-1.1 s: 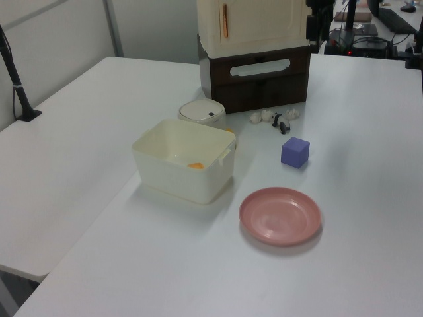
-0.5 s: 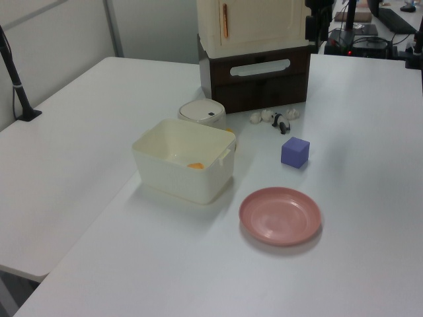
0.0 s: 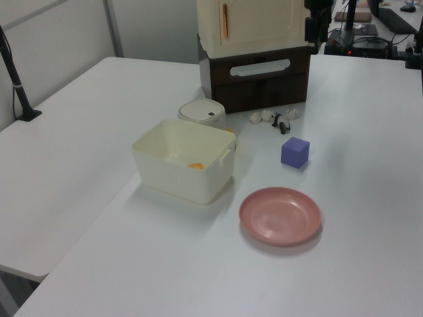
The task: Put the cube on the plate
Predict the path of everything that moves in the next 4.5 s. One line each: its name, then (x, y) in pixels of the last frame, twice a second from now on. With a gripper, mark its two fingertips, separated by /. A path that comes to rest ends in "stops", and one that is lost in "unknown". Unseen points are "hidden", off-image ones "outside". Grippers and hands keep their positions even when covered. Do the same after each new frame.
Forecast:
purple cube: (295, 153) (295, 153) (295, 153) (295, 153) (295, 153) (294, 152) (291, 174) (287, 205) (280, 213) (280, 213)
gripper: (324, 42)/(314, 54) (315, 47)/(305, 59) (315, 74)/(303, 85) (305, 110)/(292, 122) (299, 137)/(286, 152) (298, 145)/(290, 155) (285, 154)/(275, 165) (292, 180)/(276, 201) (298, 130)/(285, 149) (316, 67)/(305, 81)

